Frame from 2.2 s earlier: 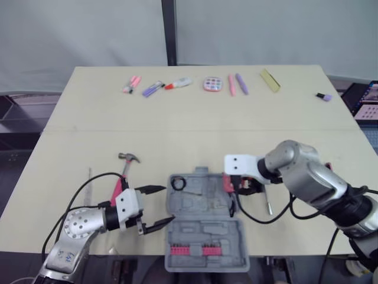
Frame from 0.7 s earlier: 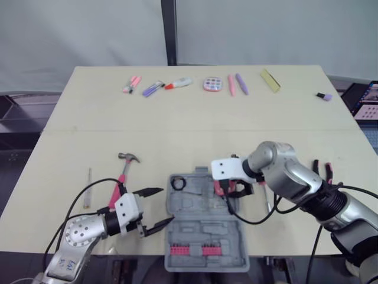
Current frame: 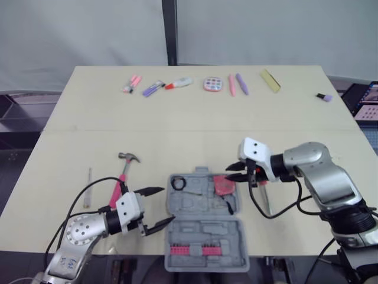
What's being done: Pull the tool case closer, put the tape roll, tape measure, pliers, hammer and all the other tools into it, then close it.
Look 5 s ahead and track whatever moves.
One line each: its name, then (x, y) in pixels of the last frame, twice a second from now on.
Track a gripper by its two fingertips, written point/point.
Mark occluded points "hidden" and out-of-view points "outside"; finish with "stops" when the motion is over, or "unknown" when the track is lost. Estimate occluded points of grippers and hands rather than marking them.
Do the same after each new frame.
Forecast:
left gripper: (165, 189)/(176, 217) (164, 189)/(174, 218) (162, 189)/(172, 218) (161, 190)/(171, 219) (161, 190)/(170, 219) (161, 190)/(170, 219) (153, 187)/(164, 214) (142, 196)/(155, 222) (136, 207)/(149, 235) (153, 190)/(163, 221) (173, 185)/(181, 217)
right gripper: (225, 169)/(225, 177) (226, 173)/(224, 183) (224, 176)/(222, 186) (222, 179)/(221, 188) (222, 180)/(220, 189) (221, 180)/(219, 190) (233, 180)/(230, 190) (253, 200)/(246, 217) (269, 226)/(258, 252) (283, 220)/(267, 239) (322, 206)/(297, 211)

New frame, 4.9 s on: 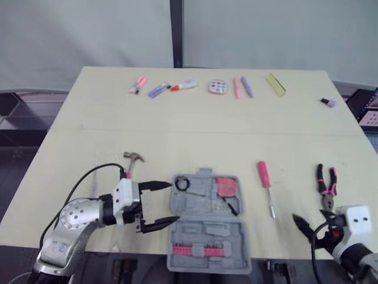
pink tape measure: (227, 187) (225, 186) (224, 186) (226, 186) (227, 187) (224, 186) (224, 186) (223, 186) (222, 185) (218, 185) (218, 185)
pink and black pliers: (327, 187) (325, 185) (324, 185) (325, 185) (321, 182) (280, 173) (225, 185) (206, 198) (198, 198) (194, 197) (192, 198)
black tape roll: (182, 183) (180, 183) (180, 183) (181, 183) (181, 183) (179, 183) (179, 183) (178, 183) (177, 183) (175, 184) (174, 184)
clear tester screwdriver: (93, 186) (90, 188) (90, 188) (92, 188) (93, 187) (89, 189) (89, 188) (88, 188) (86, 189) stops
left gripper: (172, 185)/(180, 217) (177, 185)/(185, 217) (176, 185)/(185, 215) (175, 184)/(184, 216) (175, 186)/(184, 218) (162, 186)/(169, 217) (153, 192)/(159, 222) (147, 197)/(154, 227) (143, 196)/(150, 226) (137, 195)/(146, 226) (136, 196)/(145, 226)
right gripper: (320, 209)/(292, 214) (331, 193)/(314, 197) (331, 191)/(312, 198) (326, 192)/(315, 196) (324, 192)/(317, 195) (295, 182)/(290, 187) (245, 185)/(243, 194) (226, 195)/(224, 203) (217, 195)/(215, 202) (213, 193)/(212, 201) (211, 194)/(210, 201)

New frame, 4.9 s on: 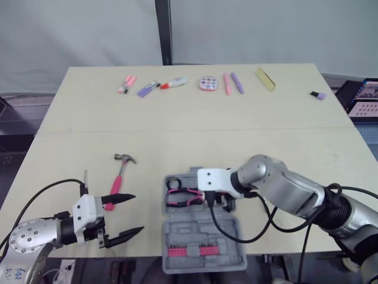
right gripper: (211, 194)/(210, 201) (212, 194)/(211, 201) (211, 196)/(210, 203) (210, 198)/(209, 206) (208, 199)/(207, 207) (200, 193)/(199, 208) (193, 194)/(191, 209) (193, 202)/(192, 207) stops

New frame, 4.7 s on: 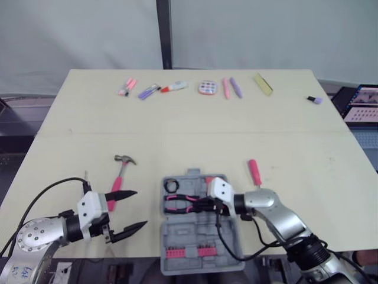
pink tape measure: (216, 186) (216, 188) (218, 189) (224, 185) (223, 183) (225, 184) (226, 184) stops
pink and black pliers: (190, 204) (191, 206) (193, 206) (197, 201) (196, 200) (198, 200) (200, 200) stops
grey tool case: (200, 224) (201, 225) (202, 225) (205, 222) (204, 220) (206, 220) (207, 221) stops
black tape roll: (171, 186) (172, 187) (174, 188) (179, 183) (178, 181) (180, 181) (181, 181) stops
clear tester screwdriver: (84, 192) (86, 192) (88, 192) (91, 188) (90, 187) (92, 186) stops
left gripper: (138, 192)/(148, 221) (139, 192)/(149, 221) (141, 191)/(152, 220) (146, 191)/(156, 218) (140, 206)/(151, 231) (139, 210)/(148, 230) (155, 216)/(156, 217) (166, 212)/(167, 214) (170, 214)/(171, 216) (174, 212)/(174, 214) (177, 210)/(177, 212)
right gripper: (193, 203)/(192, 206) (193, 205)/(192, 208) (194, 204)/(193, 208) (209, 198)/(207, 205) (263, 213)/(258, 231) (274, 220)/(268, 237) (263, 224)/(263, 226) (253, 215)/(253, 217) (248, 216)/(248, 218) (243, 215)/(243, 217) (238, 213)/(238, 215)

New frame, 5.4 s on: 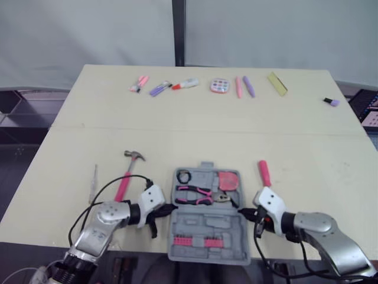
pink tape measure: (228, 181) (228, 176) (227, 172) (227, 170) (227, 168) stops
pink and black pliers: (201, 196) (201, 191) (201, 186) (200, 184) (200, 182) stops
grey tool case: (209, 215) (208, 209) (207, 204) (206, 201) (206, 199) stops
black tape roll: (184, 176) (184, 171) (184, 167) (184, 165) (184, 163) stops
left gripper: (178, 206)/(178, 208) (178, 200)/(178, 202) (178, 195)/(178, 197) (177, 193)/(177, 194) (177, 191)/(177, 193) (177, 189)/(177, 191) (176, 188)/(176, 190) (172, 188)/(172, 189) (158, 190)/(158, 192) (145, 197)/(149, 206) (136, 205)/(147, 227)
right gripper: (238, 210)/(238, 212) (237, 205)/(237, 206) (235, 201)/(235, 202) (235, 198)/(235, 200) (234, 196)/(234, 198) (234, 194)/(234, 196) (234, 193)/(234, 195) (237, 195)/(237, 196) (252, 201)/(252, 202) (264, 207)/(259, 215) (269, 213)/(257, 231)

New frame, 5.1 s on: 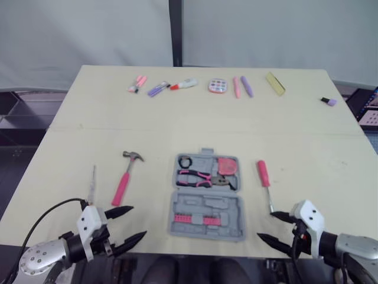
clear tester screwdriver: (92, 185) (92, 185) (94, 185) (93, 185) (93, 185) (93, 185) (93, 184) (90, 181) (96, 178) (137, 179) (169, 179)
left gripper: (134, 207)/(147, 231) (119, 196)/(140, 206) (93, 197)/(117, 201) (71, 180)/(99, 181) (79, 171)/(106, 177) (82, 181)/(106, 184) (86, 181)/(107, 182) (87, 179)/(98, 179) (96, 177)/(99, 177) (138, 177)/(141, 180) (172, 177)/(174, 182)
right gripper: (270, 214)/(257, 234) (269, 196)/(258, 223) (264, 192)/(254, 221) (267, 192)/(258, 221) (271, 191)/(260, 220) (273, 190)/(260, 217) (273, 189)/(261, 216) (276, 189)/(264, 216) (278, 188)/(266, 216) (279, 187)/(265, 214) (279, 186)/(265, 212)

